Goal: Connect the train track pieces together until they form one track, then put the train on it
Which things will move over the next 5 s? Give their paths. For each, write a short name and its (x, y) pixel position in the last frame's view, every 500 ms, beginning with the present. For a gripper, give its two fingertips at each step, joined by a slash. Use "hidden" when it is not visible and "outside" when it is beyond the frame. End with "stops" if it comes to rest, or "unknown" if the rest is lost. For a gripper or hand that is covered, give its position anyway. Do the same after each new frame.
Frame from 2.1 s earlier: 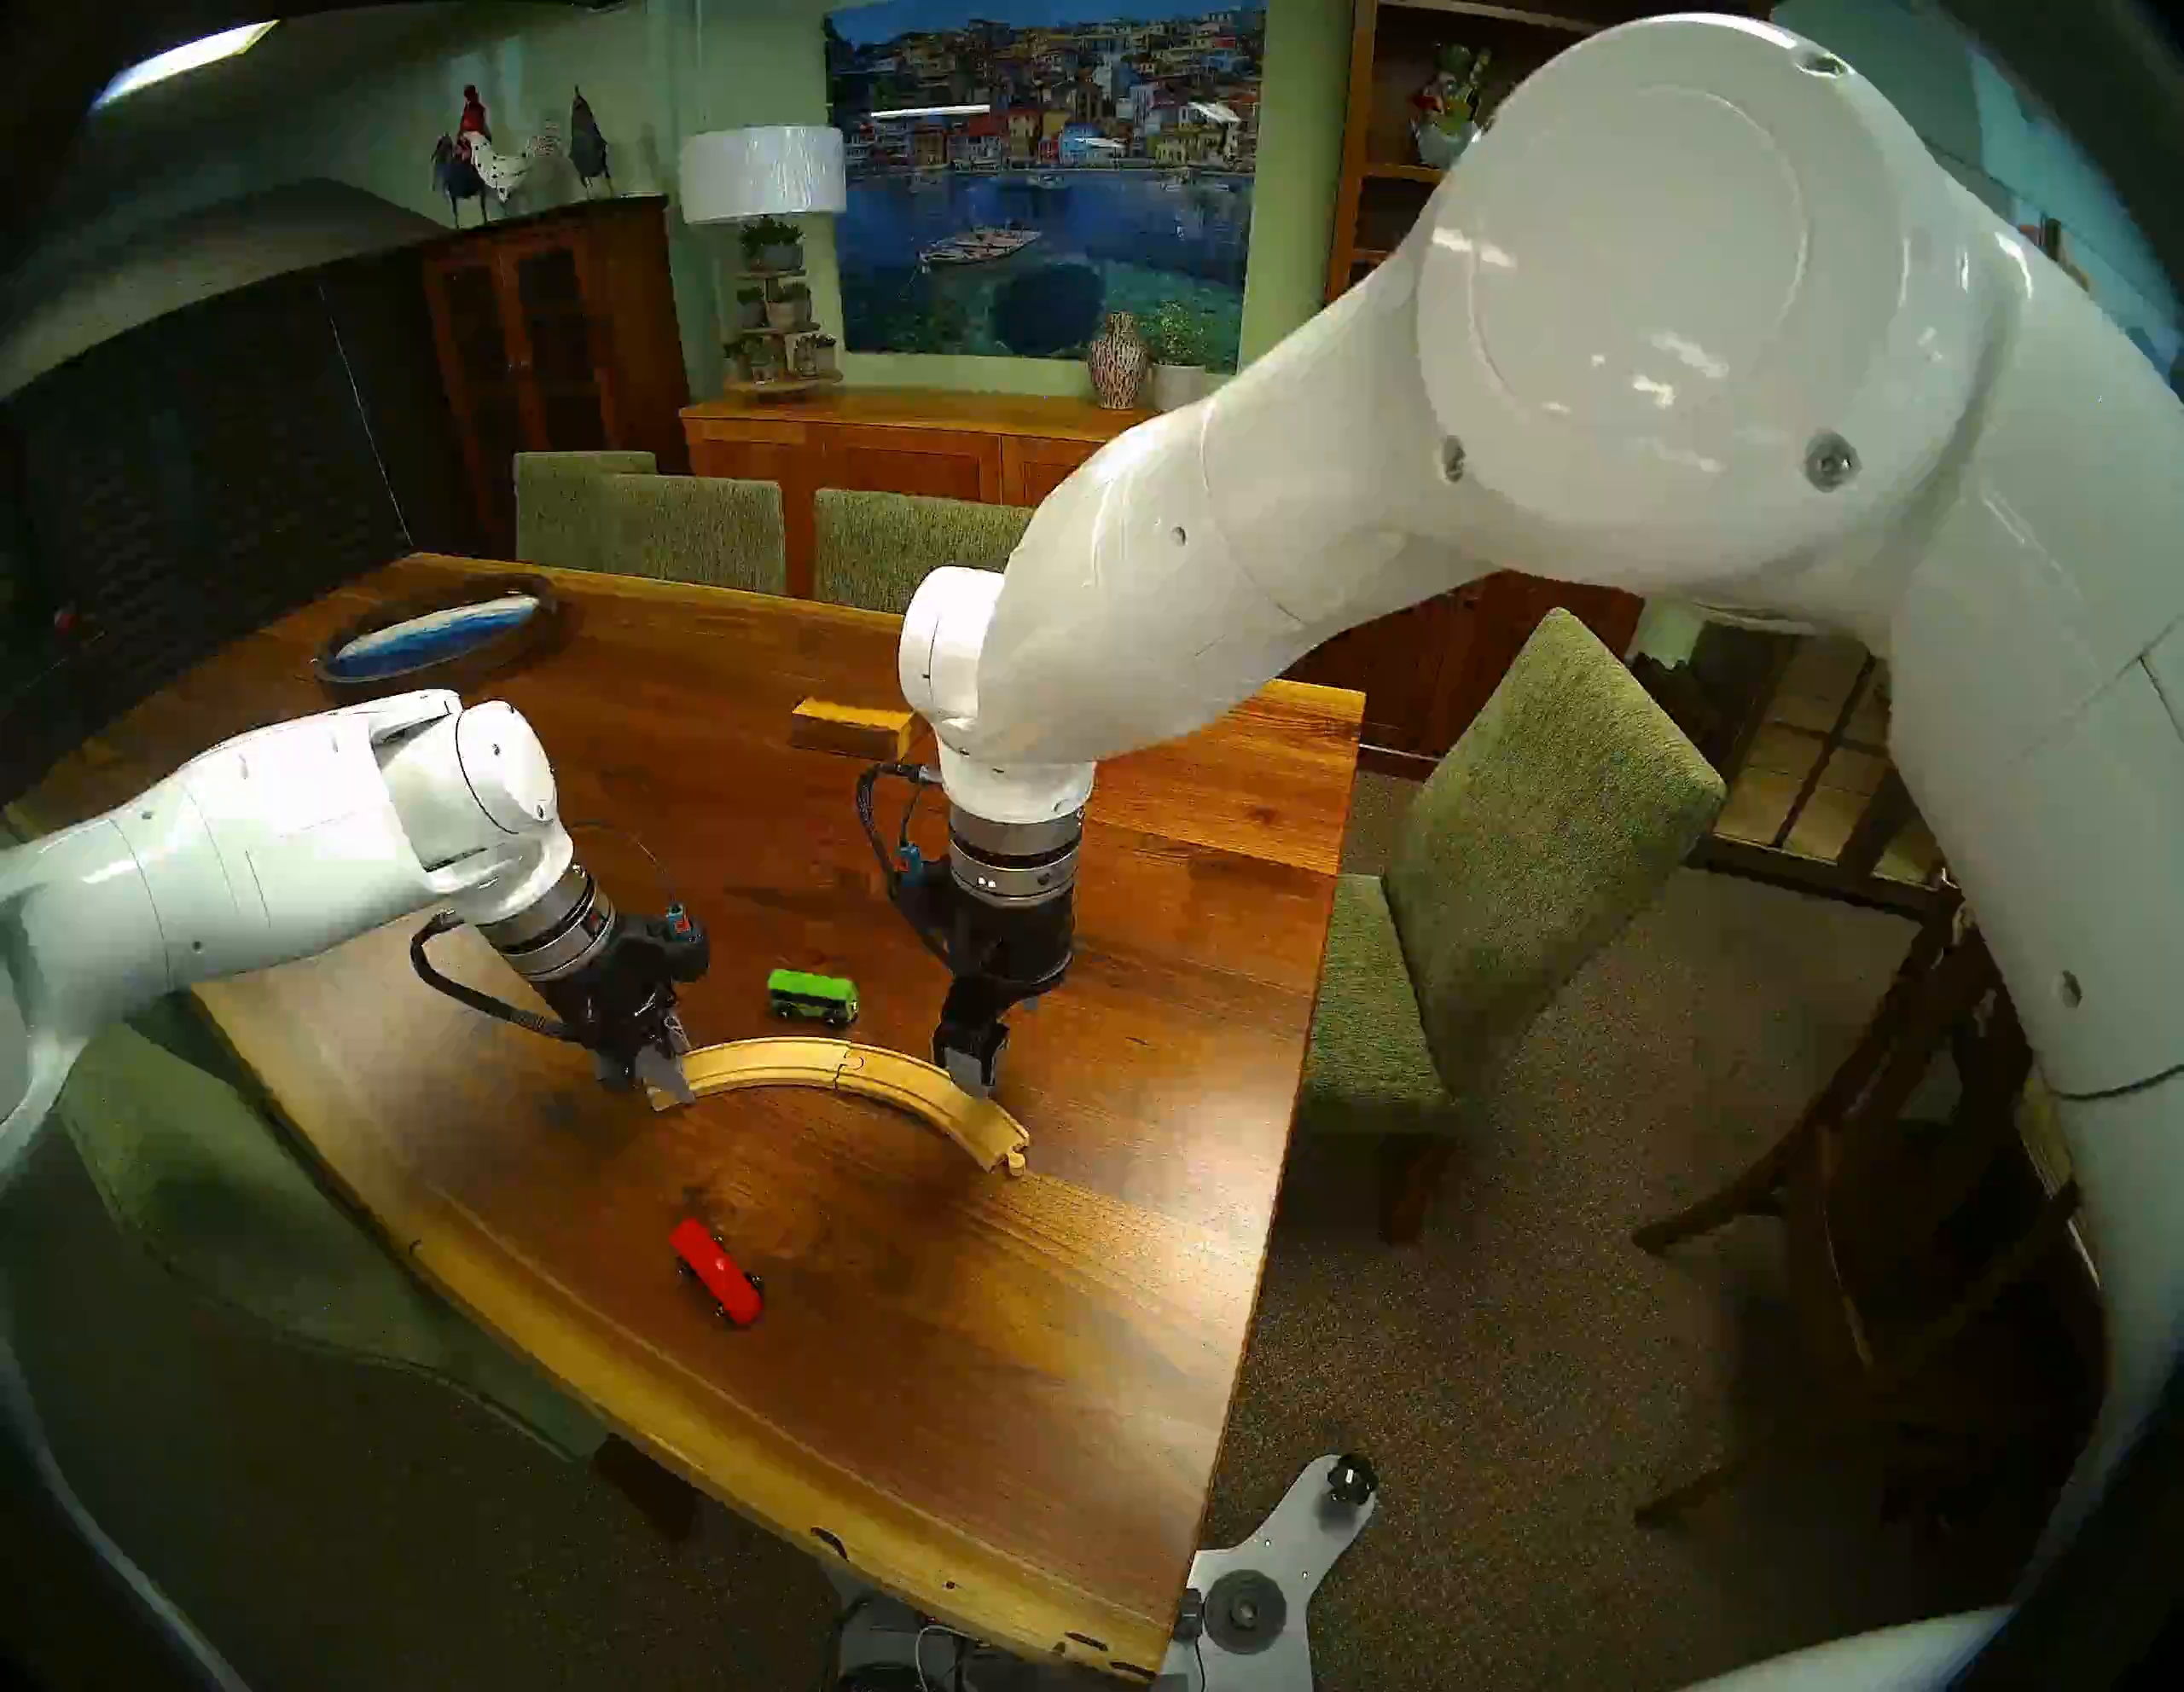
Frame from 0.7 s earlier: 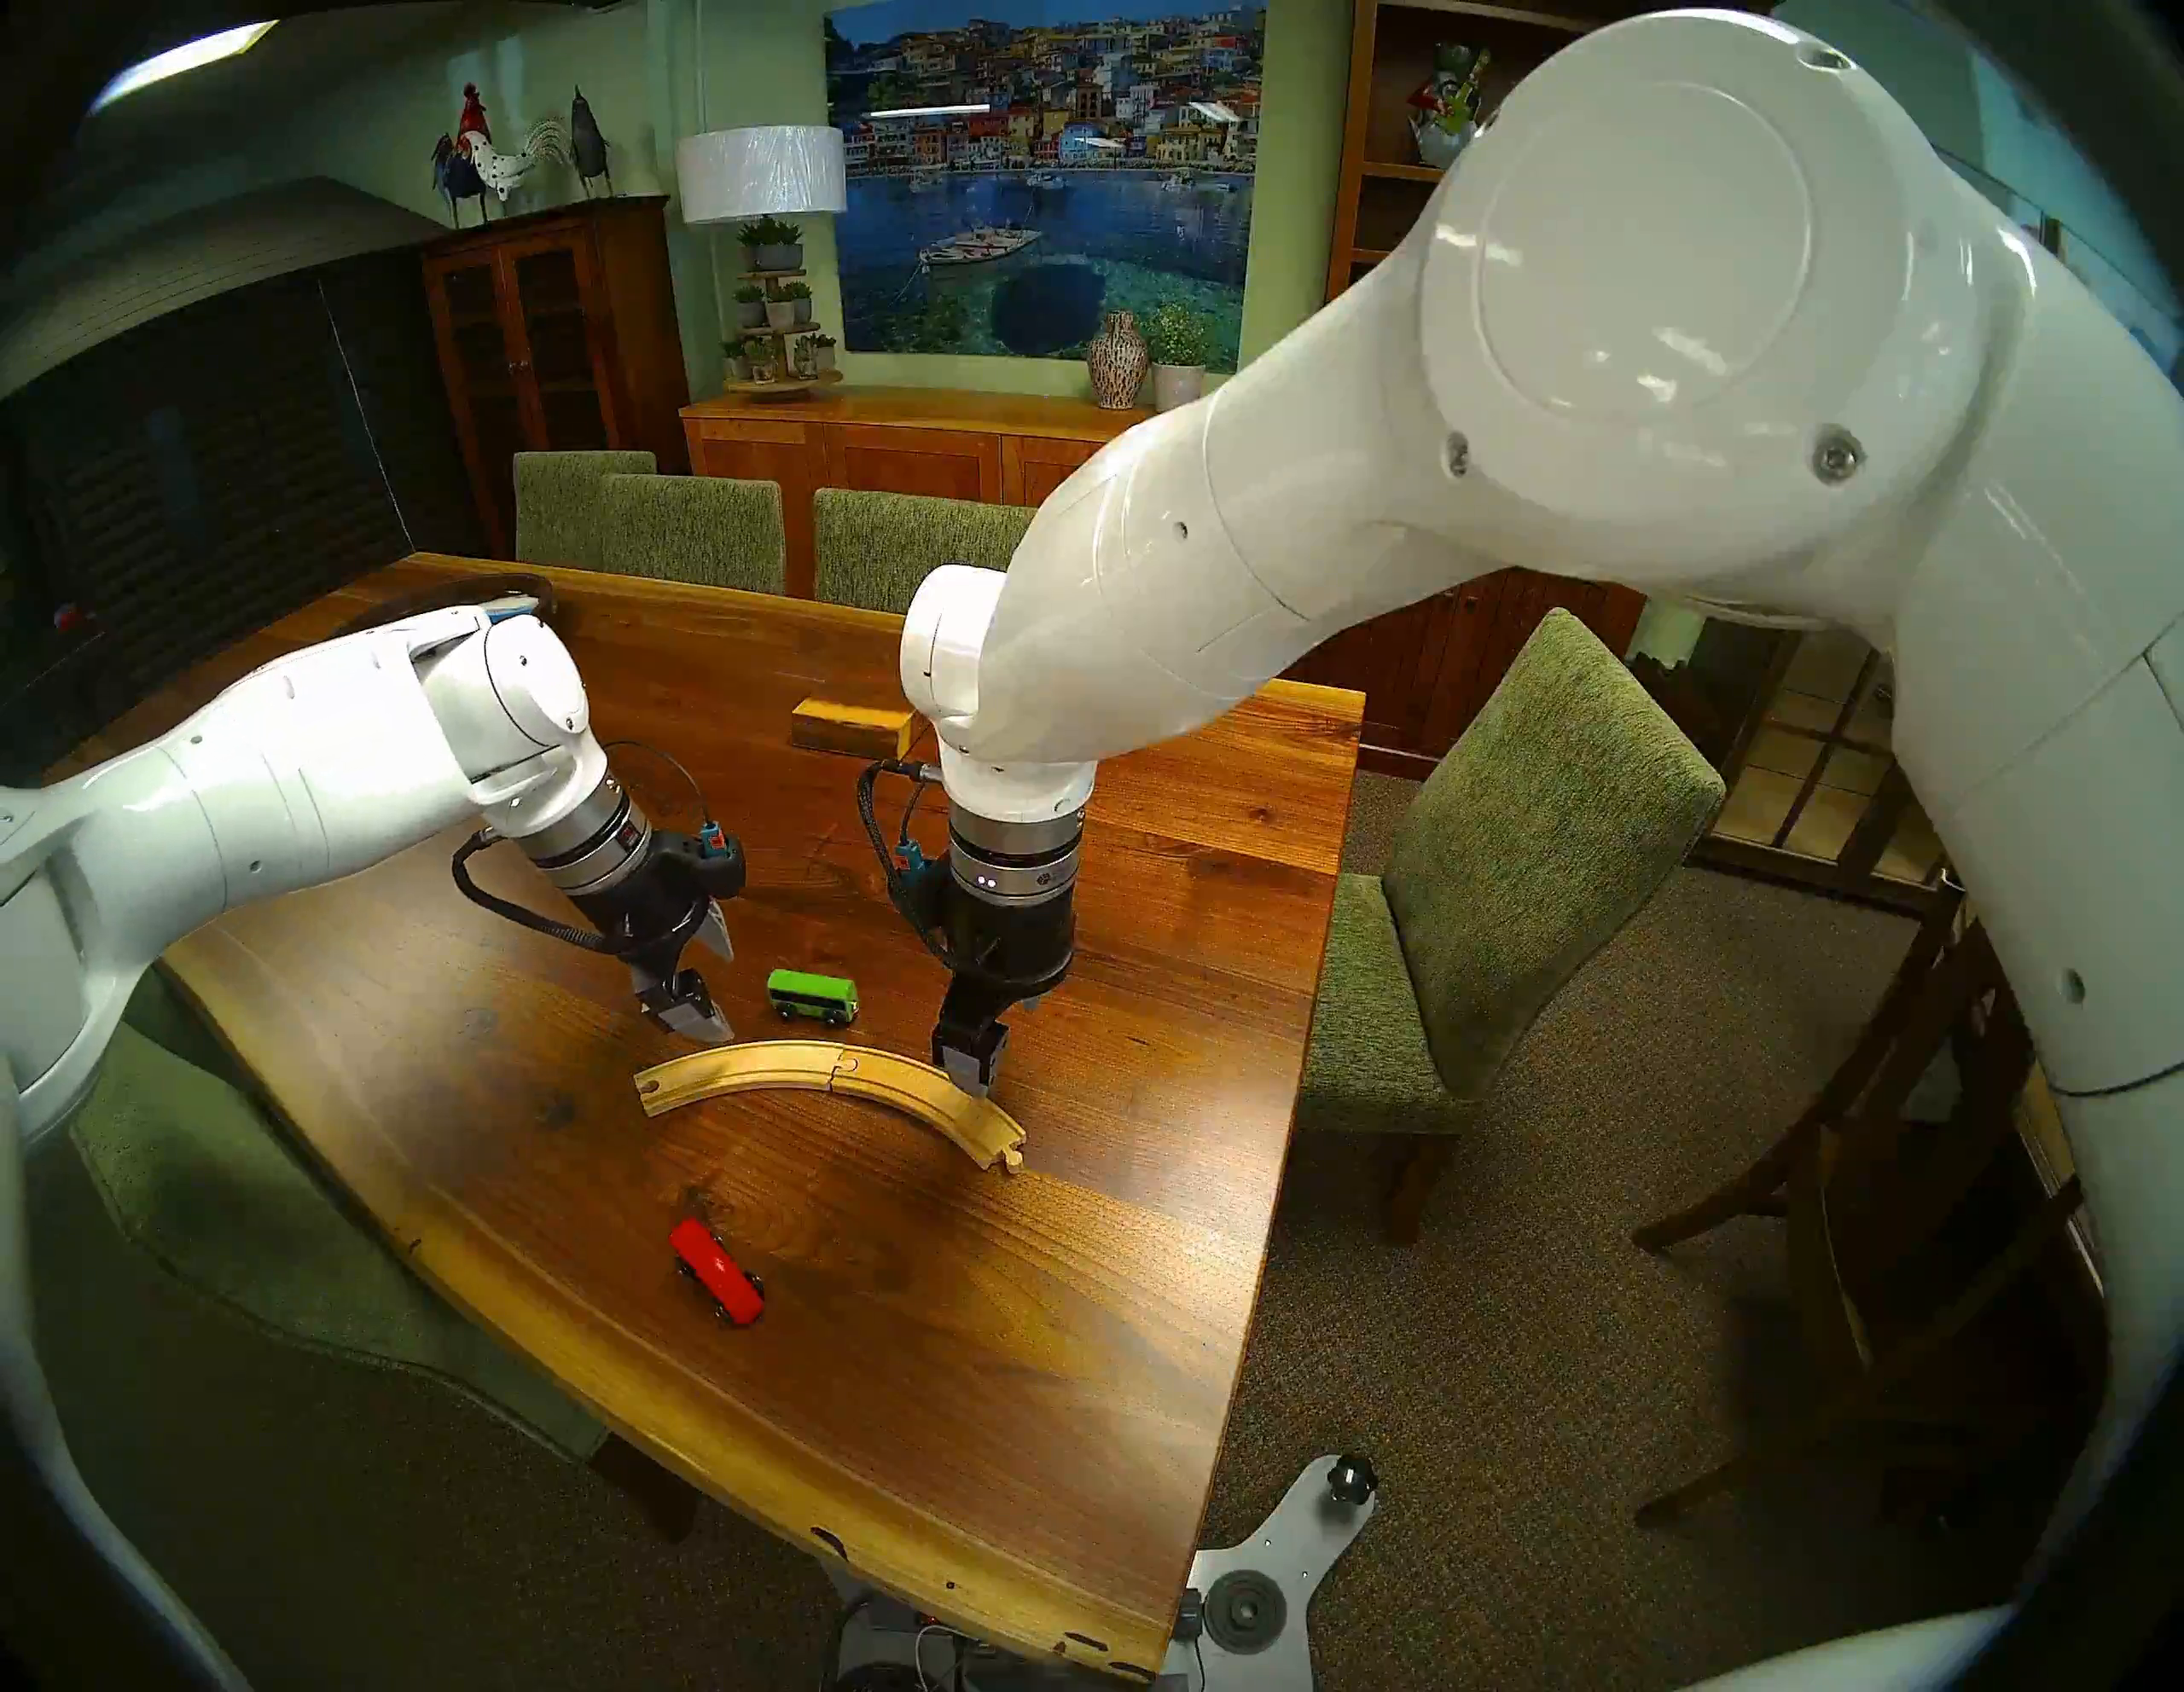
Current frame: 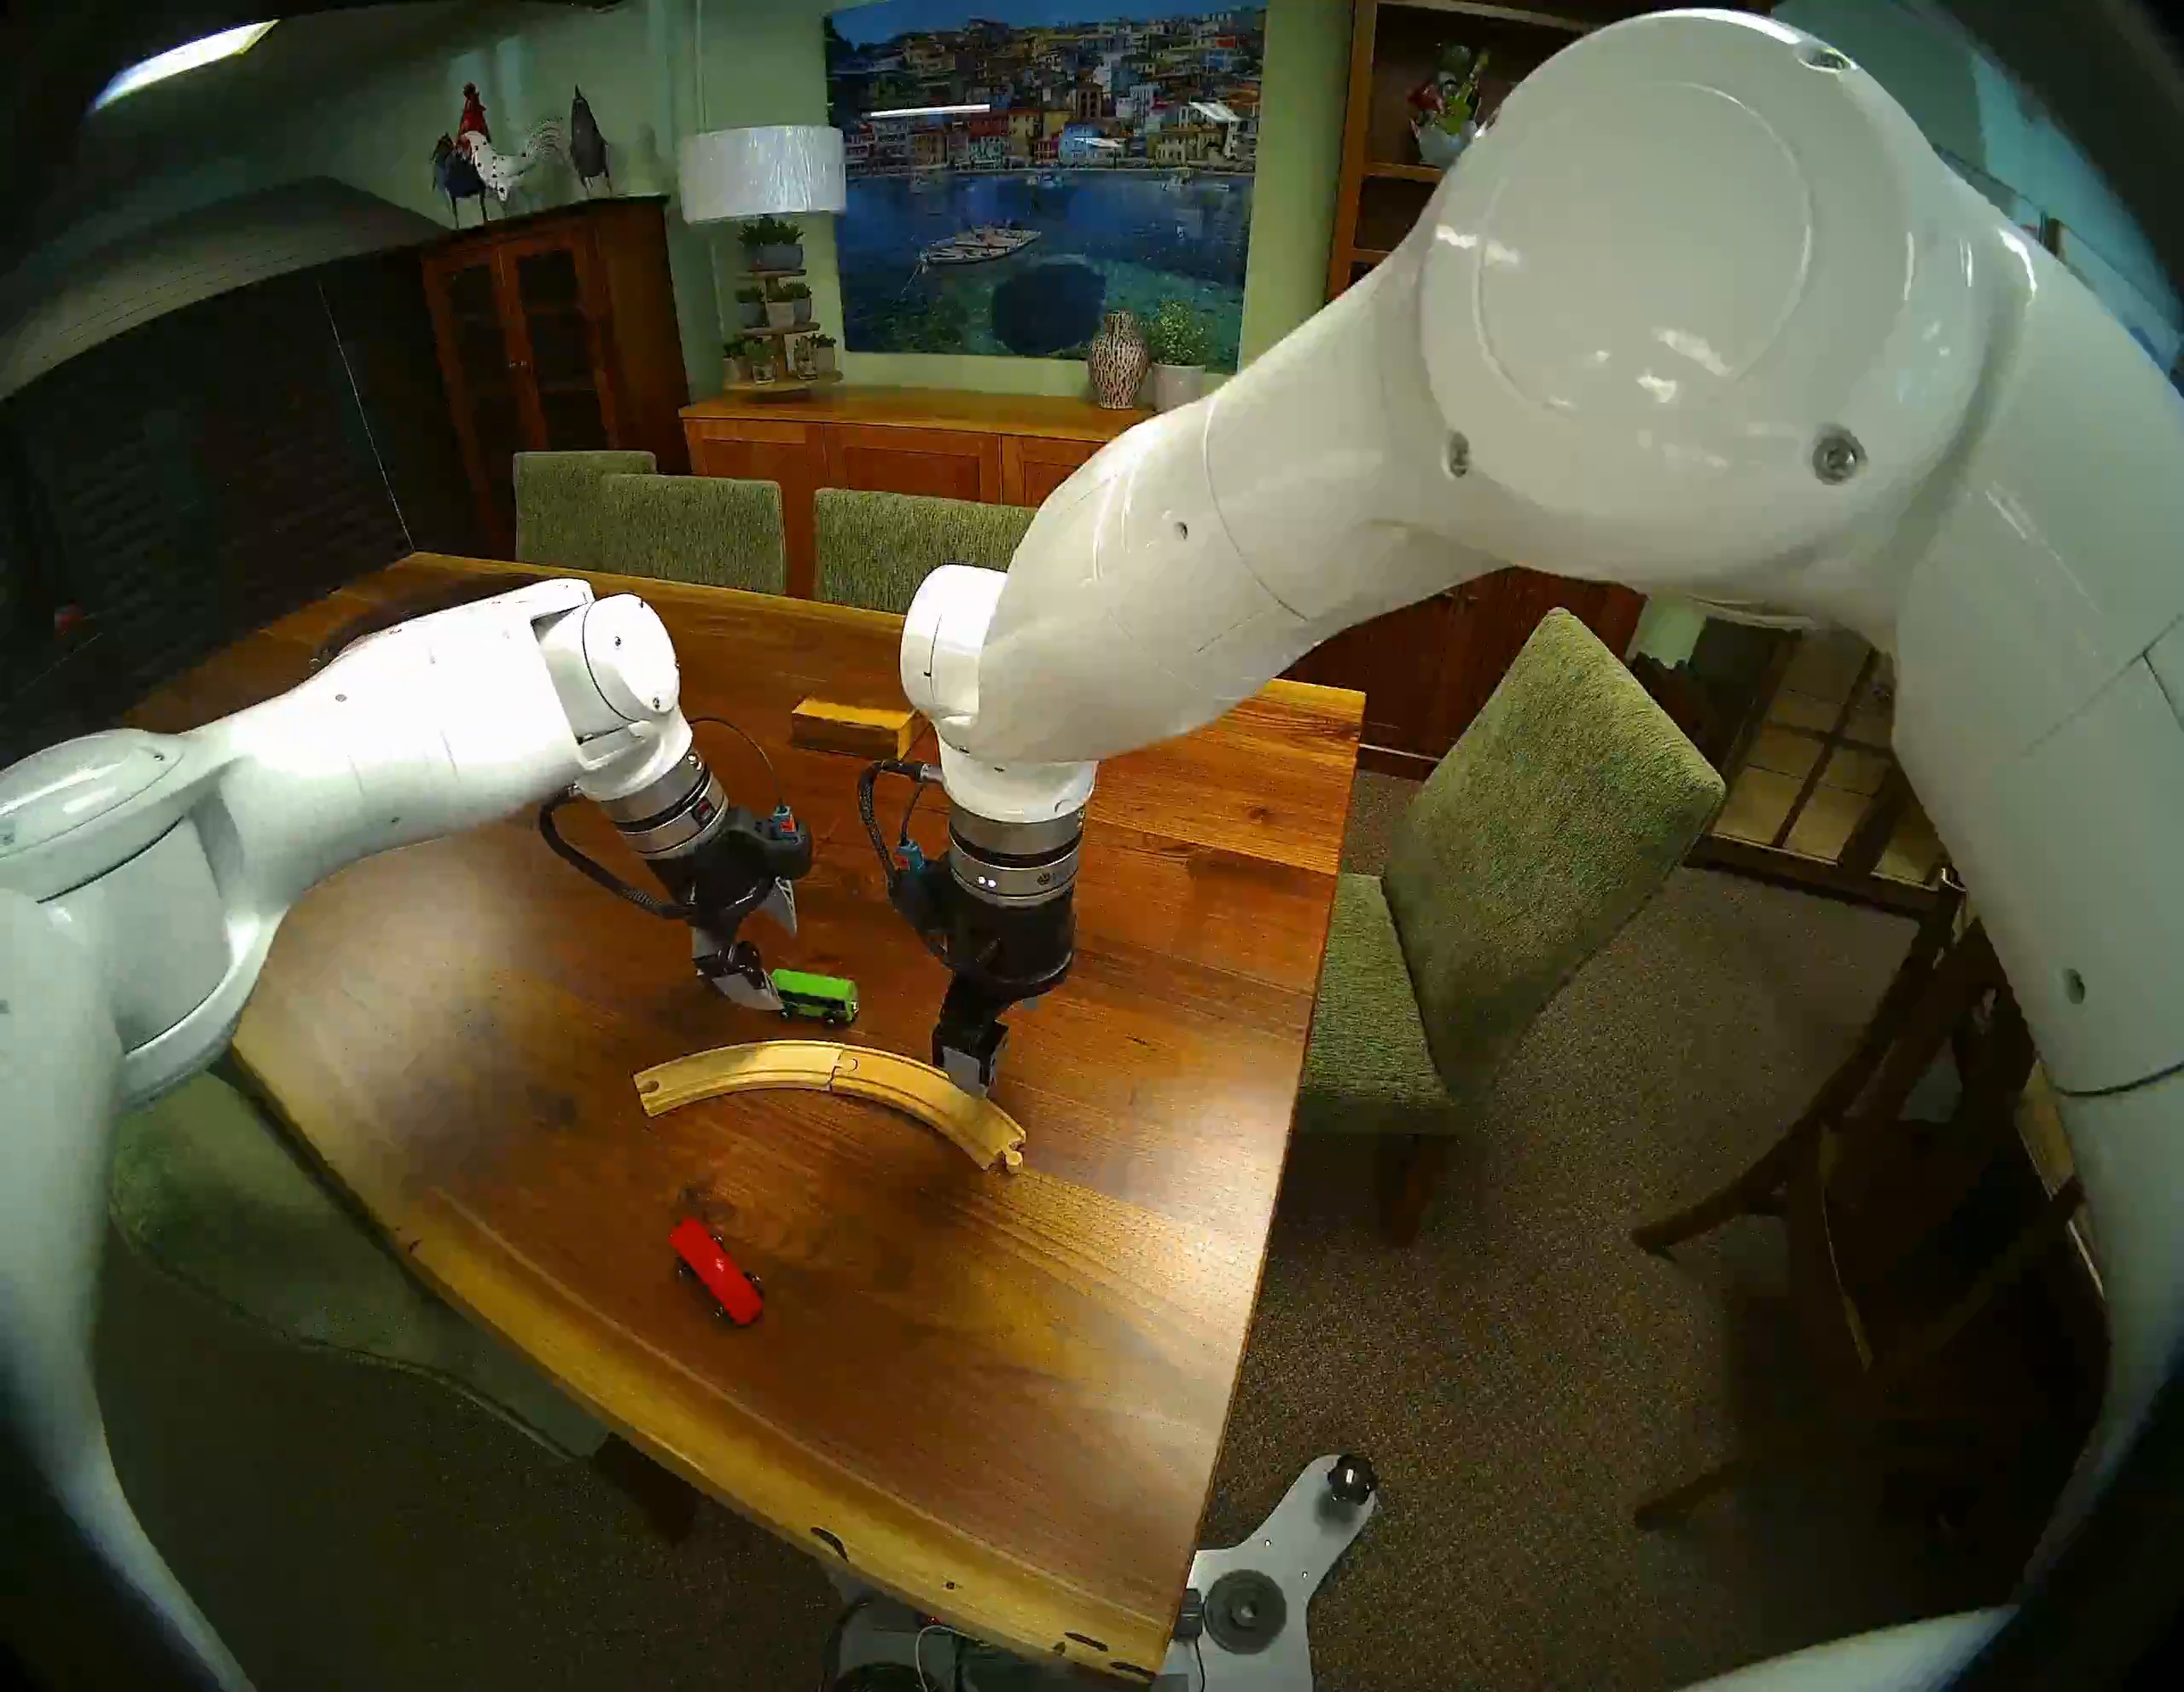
green toy train car: (812, 996) (815, 984) (822, 986) (795, 973) (729, 998) (681, 1027) (669, 1045) (665, 1055) (669, 1061) stops
robot's left gripper: (778, 902)/(763, 974) (805, 911)/(786, 978) (803, 953)/(800, 961) (777, 932)/(775, 939) (702, 949)/(700, 955) (645, 998)/(643, 1004) (638, 1013)/(638, 1020) (630, 1029)/(630, 1036) (643, 1031)/(643, 1037) stops

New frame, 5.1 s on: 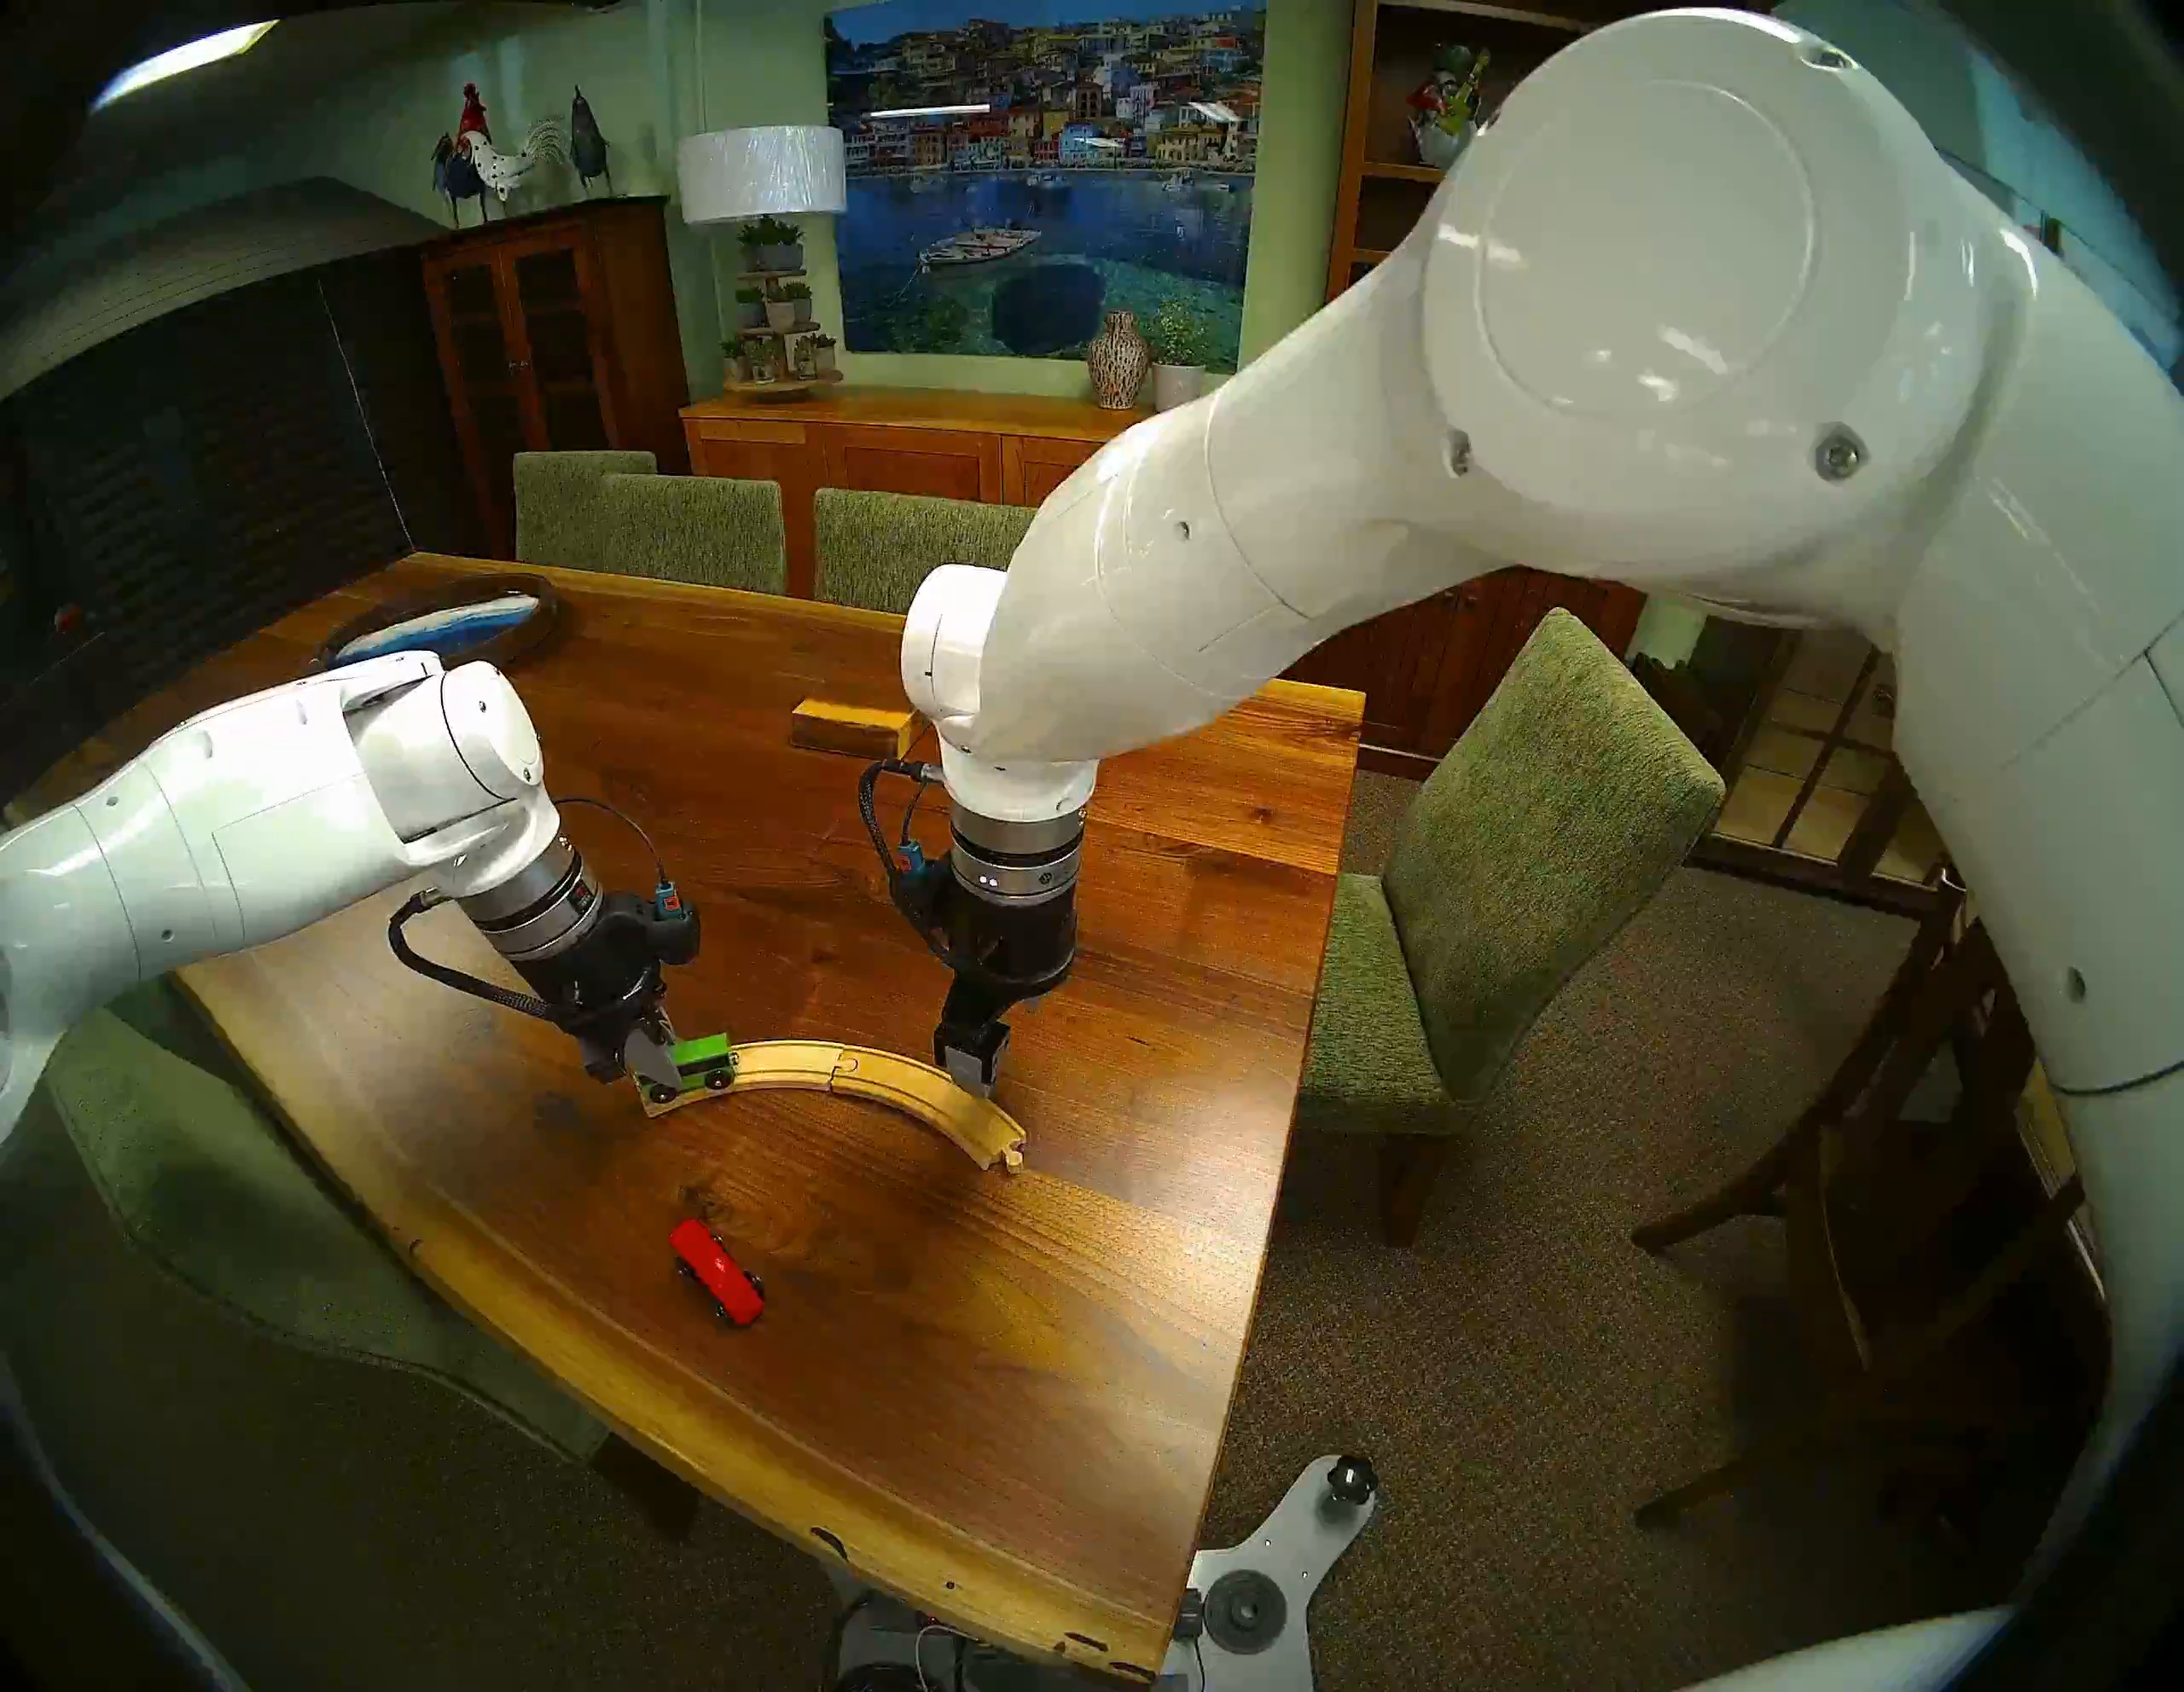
robot's left gripper: (656, 1037)/(656, 1043) (650, 1021)/(650, 1027) (659, 1028)/(659, 1034) (662, 1030)/(662, 1044) (651, 996)/(654, 1072) (611, 997)/(609, 1076) (545, 1001)/(544, 1081) (530, 998)/(530, 1077) (530, 998)/(531, 1077) (538, 968)/(533, 1050) (565, 970)/(529, 1068)

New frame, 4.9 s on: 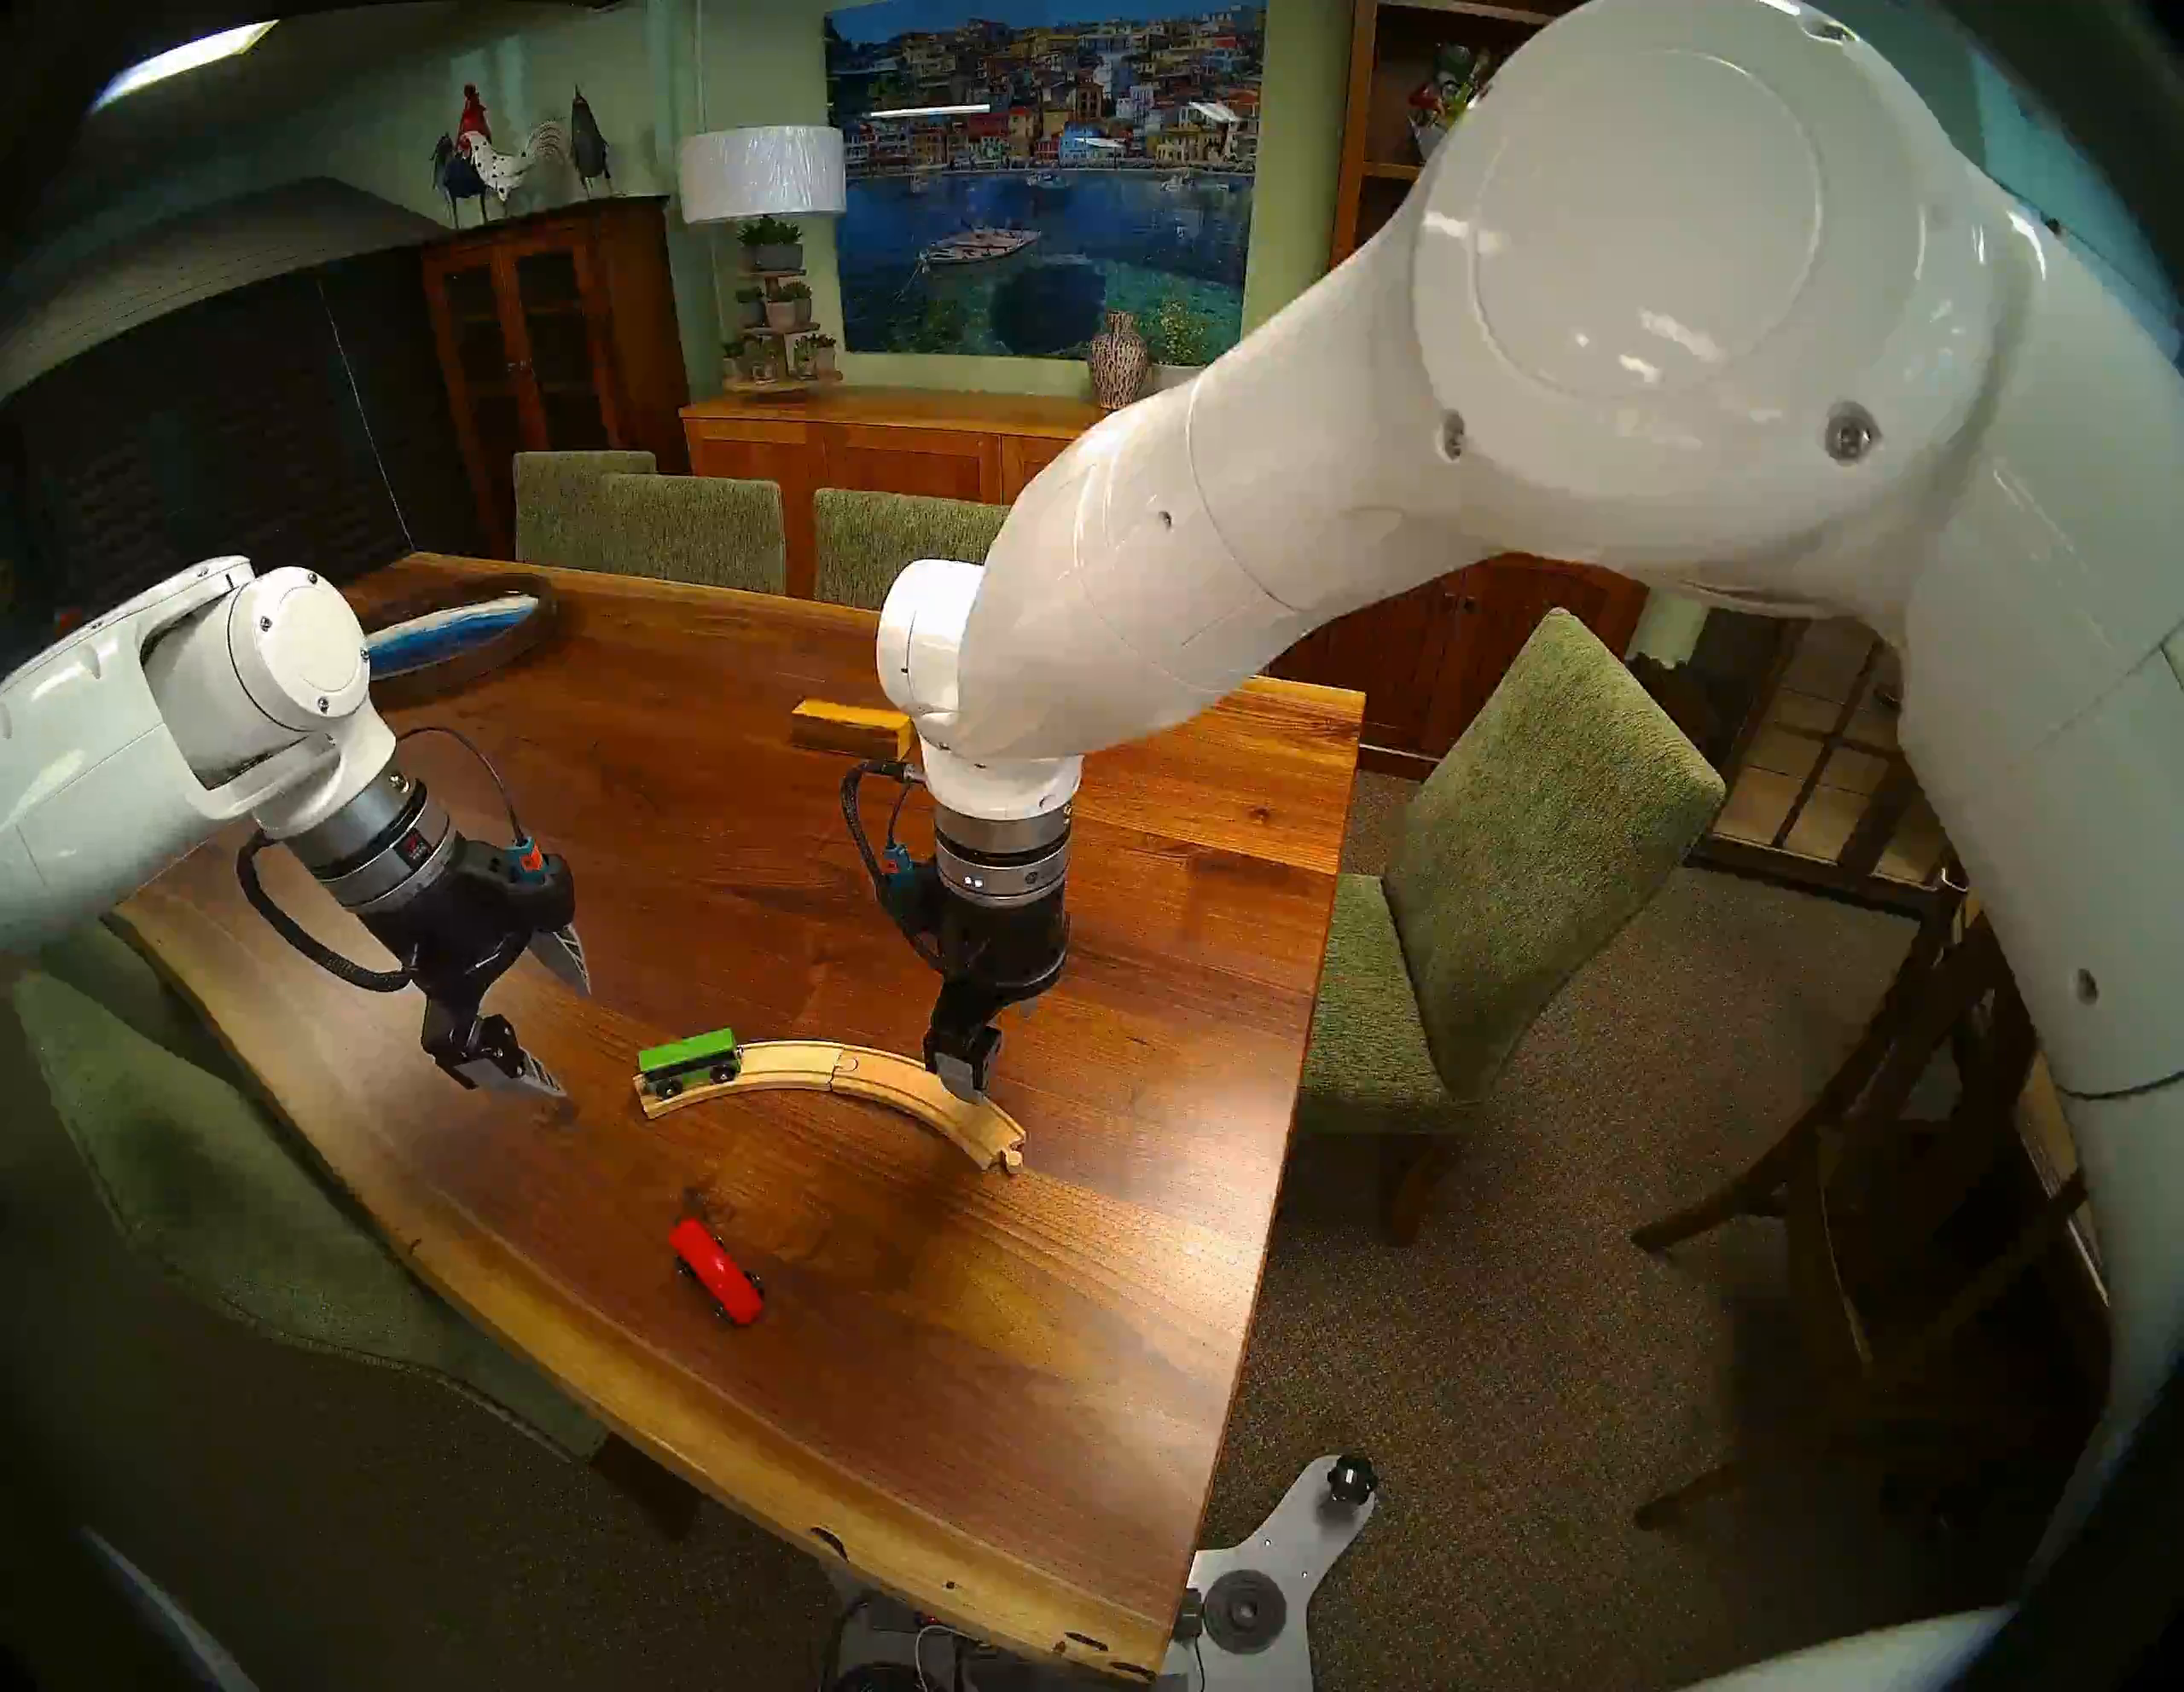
red toy train engine: (717, 1272) (717, 1272) (717, 1272) (717, 1272) (717, 1272) (717, 1272) (721, 1268) (741, 1241) (750, 1185) (778, 1122) (800, 1078)
robot's left gripper: (558, 961)/(528, 1056) (606, 1002)/(549, 1108) (673, 1036)/(605, 1144) (685, 1099)/(602, 1203) (703, 1136)/(619, 1240) (722, 1157)/(643, 1261) (731, 1166)/(657, 1268) (721, 1213)/(707, 1233) (719, 1141)/(713, 1152) (749, 1075)/(745, 1085) (787, 1039)/(784, 1049)

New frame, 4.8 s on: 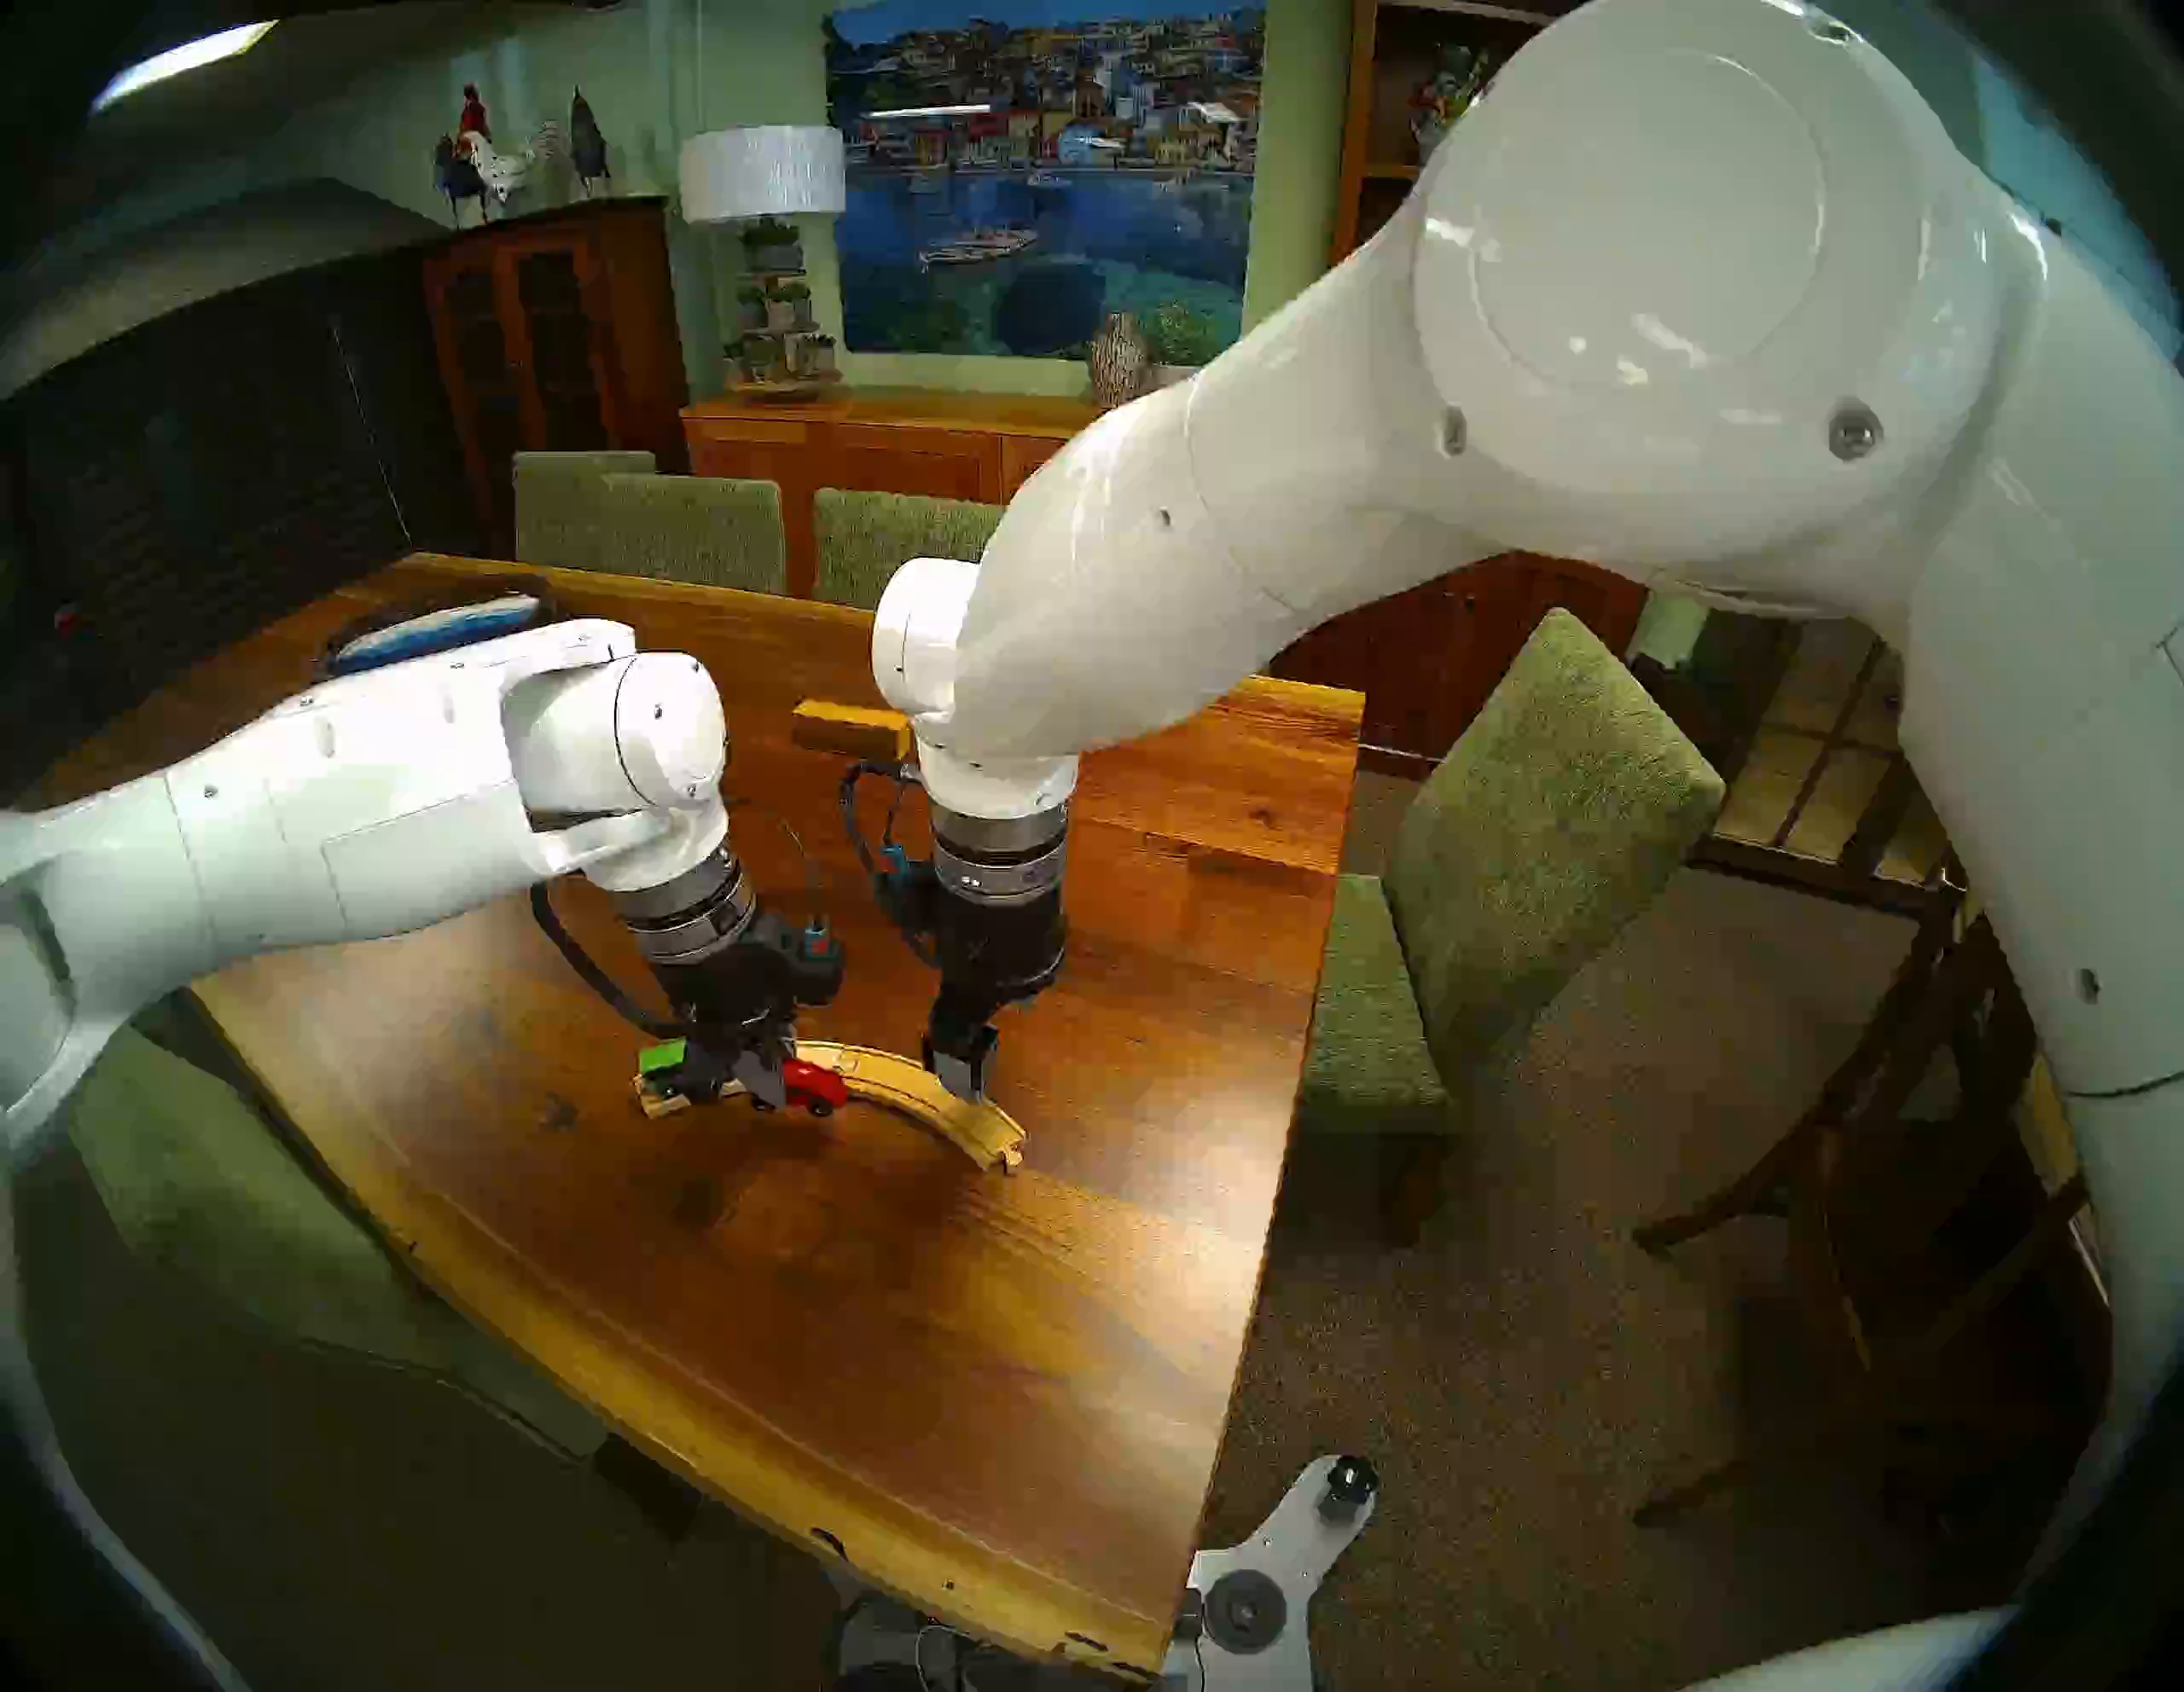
red toy train engine: (795, 1085) (807, 1069) (820, 1053) stops
robot's left gripper: (774, 1051)/(770, 1061) (802, 1026)/(799, 1036) (811, 1015)/(808, 1024) (811, 1010)/(808, 1019) (809, 1009)/(806, 1018) (805, 1018)/(802, 1027) (814, 986)/(788, 1062) (811, 976)/(781, 1058) (731, 948)/(704, 1031) (590, 924)/(570, 1007) (519, 963)/(502, 1050)

